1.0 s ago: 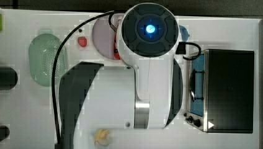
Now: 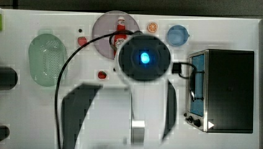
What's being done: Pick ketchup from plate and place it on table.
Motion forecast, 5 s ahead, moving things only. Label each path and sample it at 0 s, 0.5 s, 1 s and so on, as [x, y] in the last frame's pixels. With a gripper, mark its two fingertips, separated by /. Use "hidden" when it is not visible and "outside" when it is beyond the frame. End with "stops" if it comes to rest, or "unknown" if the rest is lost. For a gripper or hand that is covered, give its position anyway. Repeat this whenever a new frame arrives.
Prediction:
red ketchup bottle: [120, 40] [120, 40] [120, 40] hidden hidden hidden hidden hidden [131, 34] [138, 59] [143, 86]
gripper: [146, 84]/[126, 65] [140, 72]/[125, 58] [132, 64]/[115, 56] [130, 50]/[113, 48] [132, 41]/[115, 40] [130, 40]/[114, 40] [126, 40]/[115, 40] [129, 41]/[116, 41] [140, 35]/[124, 33] [147, 73]/[130, 70] [150, 94]/[137, 90]

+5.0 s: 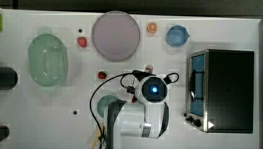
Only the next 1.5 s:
gripper: [150, 95]/[137, 91] [148, 97]/[133, 93] [150, 95]/[133, 88] [159, 89]/[139, 72]

